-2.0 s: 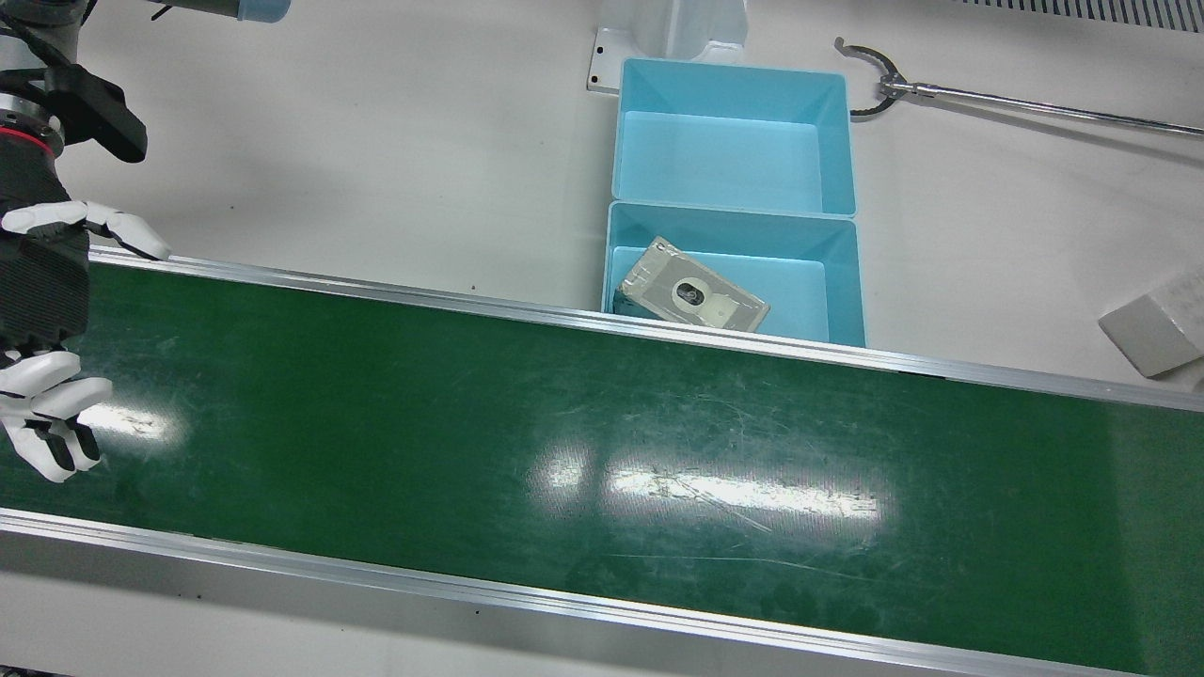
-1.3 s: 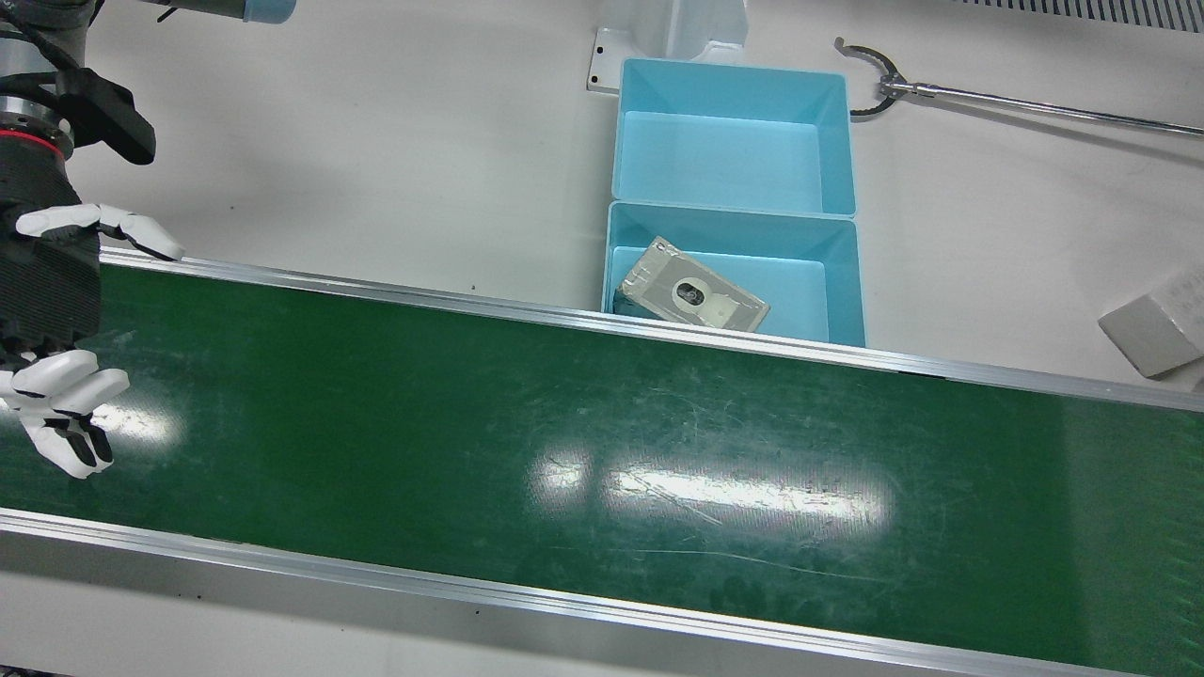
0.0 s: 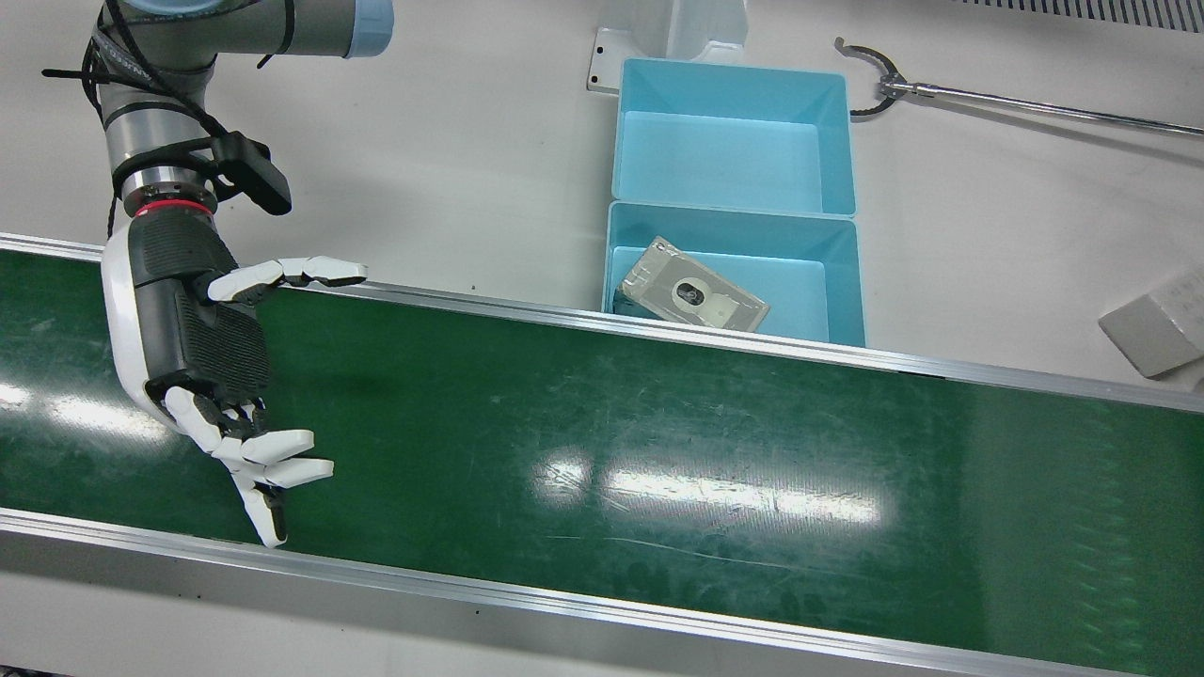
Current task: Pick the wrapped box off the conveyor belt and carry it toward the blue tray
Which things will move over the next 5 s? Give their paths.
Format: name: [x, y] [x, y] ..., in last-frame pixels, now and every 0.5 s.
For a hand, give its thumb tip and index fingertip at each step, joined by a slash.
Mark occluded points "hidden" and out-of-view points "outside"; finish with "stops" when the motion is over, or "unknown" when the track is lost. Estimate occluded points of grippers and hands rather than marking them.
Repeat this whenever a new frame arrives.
white wrapped box: hidden hidden hidden hidden hidden hidden [1202, 540] [1201, 537] [1201, 534] [1191, 530] [1169, 524]
five-fingered robot hand: [363, 275]/[312, 440] [364, 275]/[315, 438] [364, 276]/[318, 436] [363, 287]/[317, 437] [358, 317]/[307, 445] [342, 306]/[284, 437] [325, 291]/[259, 428] [323, 279]/[255, 414] [322, 266]/[254, 399] [341, 270]/[277, 401] [385, 293]/[329, 424]

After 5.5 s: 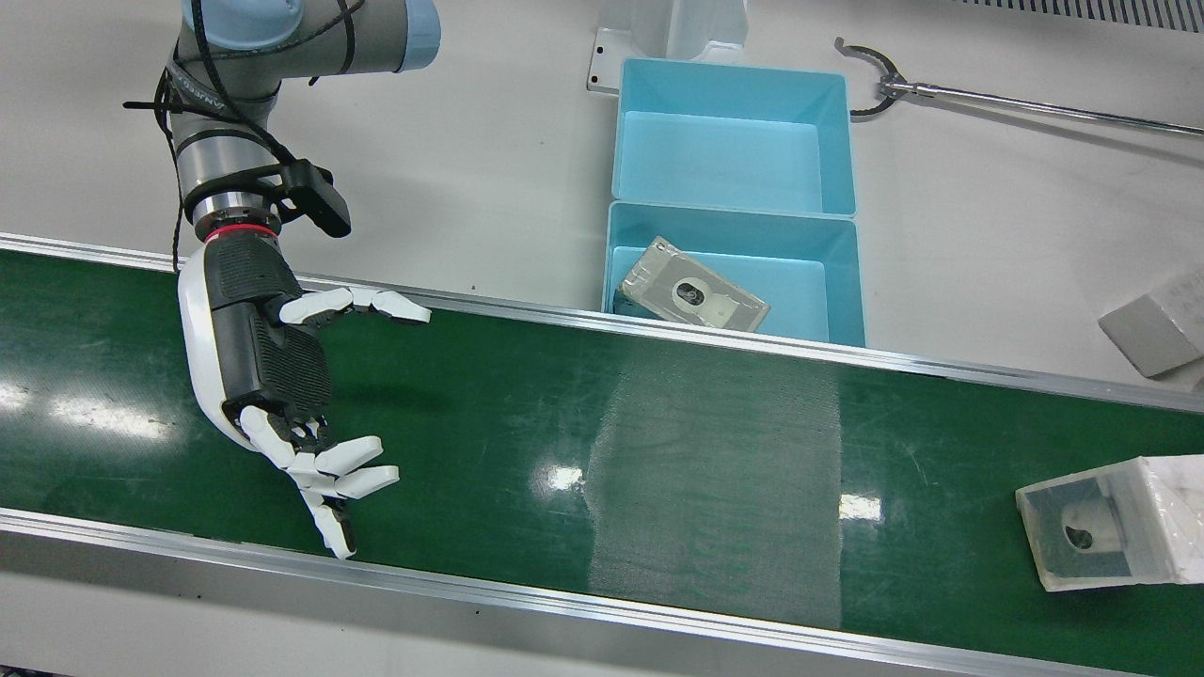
white wrapped box: [1148, 519] [1107, 513] [1069, 508] [1034, 503] [999, 498] [961, 492] [922, 487] [881, 481] [840, 475] [800, 470] [760, 464]
five-fingered robot hand: [429, 316]/[380, 446] [436, 321]/[386, 469] [447, 330]/[397, 483] [464, 346]/[418, 481] [481, 362]/[438, 480] [485, 364]/[443, 482] [485, 362]/[442, 485] [483, 371]/[443, 483] [482, 378]/[444, 482] [485, 349]/[444, 491] [488, 336]/[445, 495]

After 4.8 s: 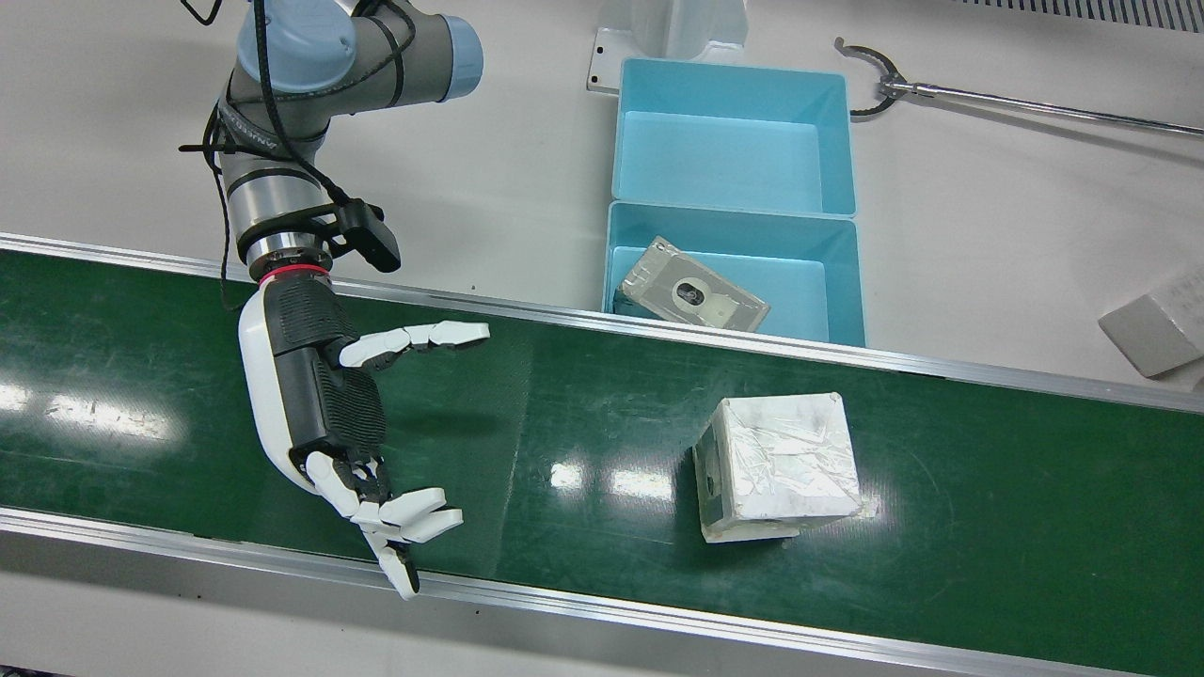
white wrapped box: [777, 466] [737, 461] [697, 456] [655, 450] [613, 444] [572, 439] [536, 436] [543, 415] [570, 388] [648, 273] [716, 181]
five-fingered robot hand: [487, 333]/[444, 496] [490, 339]/[447, 493] [492, 345]/[450, 490] [500, 350]/[458, 493] [512, 354]/[471, 501] [523, 359]/[481, 506] [529, 363]/[487, 507] [534, 341]/[500, 466] [539, 306]/[517, 406] [614, 193]/[578, 280] [688, 94]/[646, 180]

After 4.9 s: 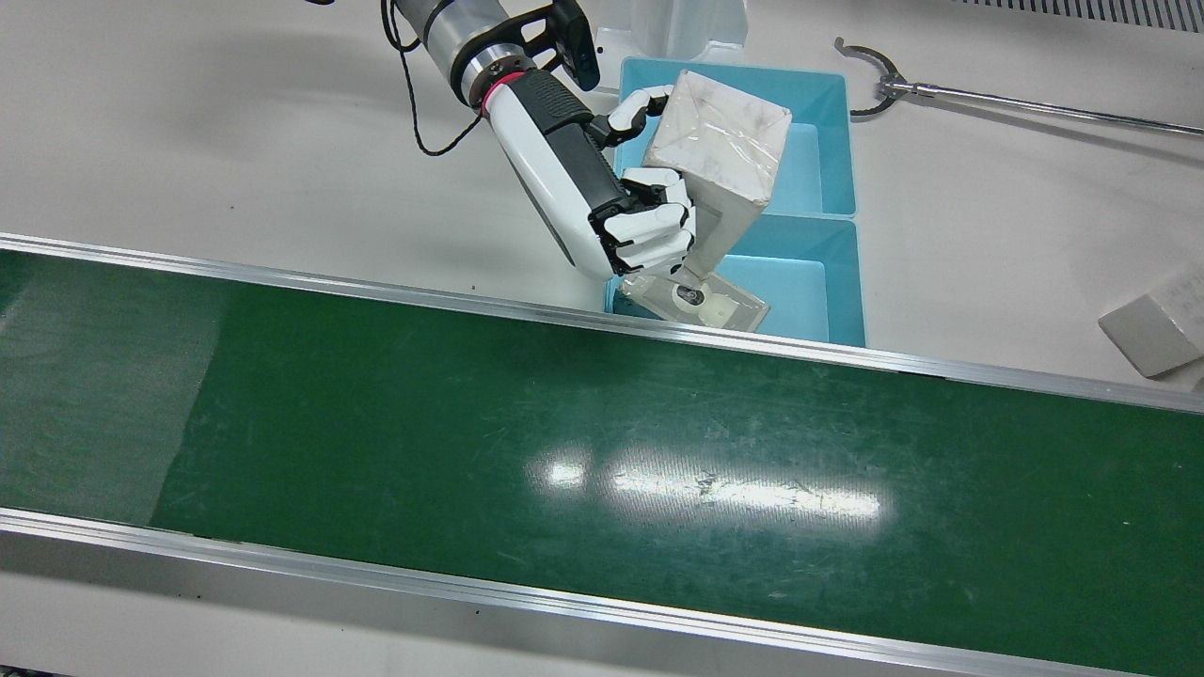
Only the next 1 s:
white wrapped box: [715, 173] [720, 208] [724, 243]
five-fingered robot hand: [681, 96]/[630, 175] [713, 86]/[702, 198] [746, 76]/[774, 221]

